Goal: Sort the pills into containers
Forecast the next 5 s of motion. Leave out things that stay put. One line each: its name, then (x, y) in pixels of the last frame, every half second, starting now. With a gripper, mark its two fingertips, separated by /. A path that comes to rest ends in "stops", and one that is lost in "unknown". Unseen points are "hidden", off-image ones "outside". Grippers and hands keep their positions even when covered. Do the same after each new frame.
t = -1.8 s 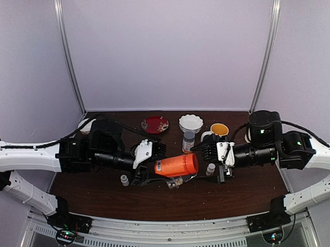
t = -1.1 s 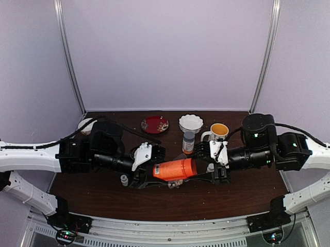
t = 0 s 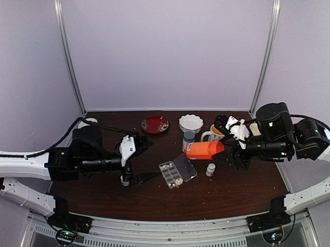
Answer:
orange pill bottle: (205, 150) (235, 153) (228, 165) (224, 162) stops
robot's left gripper: (153, 143)/(161, 172) (129, 136)/(149, 147) (135, 143)/(156, 152) (143, 148)/(163, 157) (147, 155)/(161, 158) (153, 165)/(165, 168) (154, 171)/(166, 173) (154, 174)/(166, 175) (155, 174)/(166, 175) (156, 175)/(166, 176) (158, 176)/(166, 176)
robot's right gripper: (213, 155)/(220, 142) (235, 154)/(245, 147) (225, 163)/(234, 158) (222, 153)/(233, 147) (193, 164)/(199, 161) (183, 178)/(188, 175) (182, 182)/(187, 179) (181, 179)/(184, 178) stops

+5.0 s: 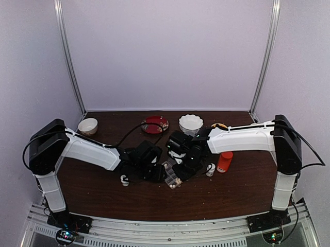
robot's left gripper: (158, 176)/(166, 176) (159, 174)/(166, 175) (158, 174)/(165, 175) (157, 173)/(165, 174) (153, 169)/(164, 171) (145, 163)/(157, 164) (145, 163)/(157, 164) (144, 159)/(156, 161) stops
robot's right gripper: (181, 178)/(182, 177) (181, 179)/(182, 179) (179, 177)/(180, 177) (180, 177)/(181, 176) (176, 179)/(177, 179) (169, 182)/(171, 181) (168, 179)/(171, 177) (202, 144)/(220, 139) (218, 155)/(237, 148) (219, 155)/(233, 151) (221, 153)/(231, 150)

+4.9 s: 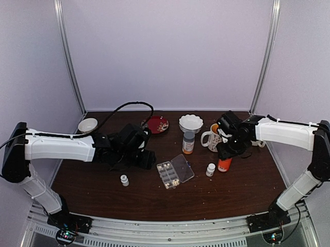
orange pill bottle: (225, 161) (214, 137) (155, 147) (143, 149) (145, 150) stops
small white pill bottle: (125, 181) (125, 181) (125, 181) (125, 181) (125, 181) (125, 181) (125, 181) (130, 179) (146, 175) hidden hidden
robot's left gripper: (143, 157)/(155, 160) (136, 150)/(148, 153) (110, 147)/(125, 147) (98, 157)/(114, 158) (104, 165)/(120, 167) (109, 171)/(125, 174) (118, 175)/(129, 177) (123, 177)/(127, 178) (139, 171)/(144, 172) (153, 175)/(160, 178) (150, 172)/(164, 178)
robot's right gripper: (220, 156)/(230, 152) (211, 131)/(221, 128) (150, 141)/(160, 134) (139, 145)/(149, 139) (137, 152)/(153, 139) (140, 140)/(158, 126) (159, 144)/(177, 130) (163, 147)/(180, 134) (170, 153)/(187, 141) (188, 167)/(205, 155) (188, 168)/(203, 158)

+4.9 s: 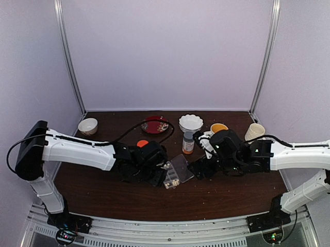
small white pill bottle: hidden hidden (156, 181) hidden hidden hidden hidden (167, 154) (175, 150) stops
small white bottle cap: hidden hidden hidden hidden hidden hidden hidden (162, 150) (169, 146) stops
robot's left gripper: (151, 173)/(165, 178) (133, 168)/(146, 172) (154, 172)/(166, 177) (149, 176)/(159, 181) (150, 177)/(158, 181) (153, 176)/(160, 179) (152, 172)/(157, 175) (158, 149)/(163, 150) (169, 145)/(172, 145) stops
robot's right gripper: (188, 168)/(204, 158) (177, 175)/(192, 165) (185, 163)/(202, 155) (190, 163)/(207, 155) (190, 164)/(207, 156) (189, 164)/(206, 156) (188, 163)/(205, 155) (187, 164)/(198, 154) (183, 160)/(189, 148) (177, 159)/(181, 149) (177, 159)/(180, 152)

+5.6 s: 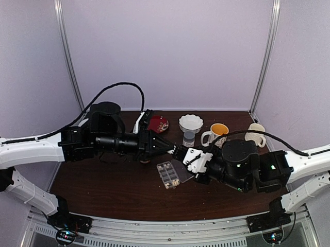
small white pill bottle: (175, 153) (177, 158) (176, 160) (174, 165) (173, 167) (176, 164) (182, 148) (185, 149) (183, 155) (179, 162) (177, 164)
small white bottle cap: (170, 150) (171, 155) (169, 157) (167, 162) (166, 164) (169, 161) (176, 145) (179, 145) (176, 152) (172, 159) (171, 160)
robot's left gripper: (170, 150)/(173, 146) (153, 127)/(160, 128) (166, 148)/(163, 169) (168, 154)/(164, 170) (168, 161)/(165, 170) (171, 159)/(169, 167) (178, 135)/(181, 137) (173, 122)/(186, 128) (168, 142)/(161, 179) (172, 133)/(169, 169) (175, 123)/(178, 157)
robot's right gripper: (180, 158)/(184, 150) (181, 163)/(184, 155) (178, 169)/(180, 161) (175, 175)/(176, 168) (175, 177)/(176, 169) (177, 175)/(178, 168) (185, 152)/(189, 145) (186, 158)/(189, 150) (185, 166)/(187, 158) (181, 170)/(183, 163) (181, 172)/(182, 164)

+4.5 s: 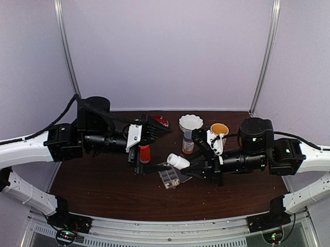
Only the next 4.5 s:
small white pill bottle: (178, 162) (177, 164) (177, 164) (177, 164) (177, 164) (177, 162) (179, 150) (183, 140) (184, 135) (185, 133)
small white bottle cap: (172, 159) (171, 161) (170, 161) (170, 161) (170, 161) (169, 158) (172, 146) (176, 137) (177, 133) (175, 133)
robot's left gripper: (172, 132)/(170, 168) (174, 121)/(178, 154) (172, 118)/(174, 153) (176, 150)/(168, 178) (175, 157)/(171, 172) (172, 154)/(171, 163) (174, 141)/(176, 147) (177, 136)/(181, 135) (178, 133)/(181, 130) (179, 132)/(180, 126)
robot's right gripper: (181, 171)/(183, 163) (180, 172)/(181, 165) (180, 173)/(181, 165) (180, 173)/(181, 166) (180, 173)/(181, 165) (180, 172)/(180, 164) (180, 157)/(182, 149) (184, 146)/(188, 138) (187, 139)/(191, 131) (189, 135)/(193, 129)

